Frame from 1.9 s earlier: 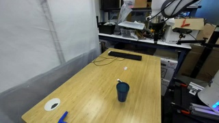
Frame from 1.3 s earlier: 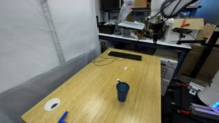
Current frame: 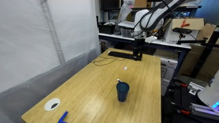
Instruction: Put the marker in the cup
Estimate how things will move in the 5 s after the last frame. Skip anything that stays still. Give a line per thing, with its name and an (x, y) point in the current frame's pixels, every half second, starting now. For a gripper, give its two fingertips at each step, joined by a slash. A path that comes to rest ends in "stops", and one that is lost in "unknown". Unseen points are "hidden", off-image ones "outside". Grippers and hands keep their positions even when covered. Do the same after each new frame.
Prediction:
gripper: (140, 57)/(136, 60) (133, 65)/(127, 69) (130, 70)/(124, 75) (126, 75)/(119, 80) (123, 74)/(116, 79) (123, 75)/(117, 79) (124, 78)/(117, 82) (124, 78)/(117, 82) (124, 78)/(118, 83) (123, 79)/(116, 83) (121, 80)/(118, 82)

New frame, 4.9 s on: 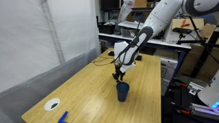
black and white marker: (121, 83) (120, 83) (119, 79) (117, 73) (115, 69) (116, 69) (118, 71) (118, 71) (114, 70) (115, 70) (121, 75)
gripper: (121, 80)/(117, 82) (119, 81)/(117, 82) (116, 77)/(114, 77) (114, 68)/(113, 68) (112, 63)/(110, 64) (113, 63)/(111, 64) (115, 65)/(113, 66) (115, 65)/(113, 66) (109, 59)/(107, 60) (112, 63)/(110, 64) (117, 66)/(115, 68)

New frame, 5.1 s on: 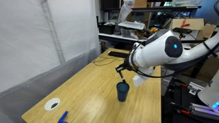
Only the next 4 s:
black and white marker: (122, 77) (123, 80) (123, 87) (123, 94) stops
gripper: (118, 68)/(116, 69) (120, 72)/(118, 73) (120, 71)/(117, 72) (122, 65)/(115, 70) (120, 60)/(112, 65) (118, 55)/(111, 60) (118, 53)/(112, 57) (118, 52)/(112, 55) (126, 56)/(118, 60)

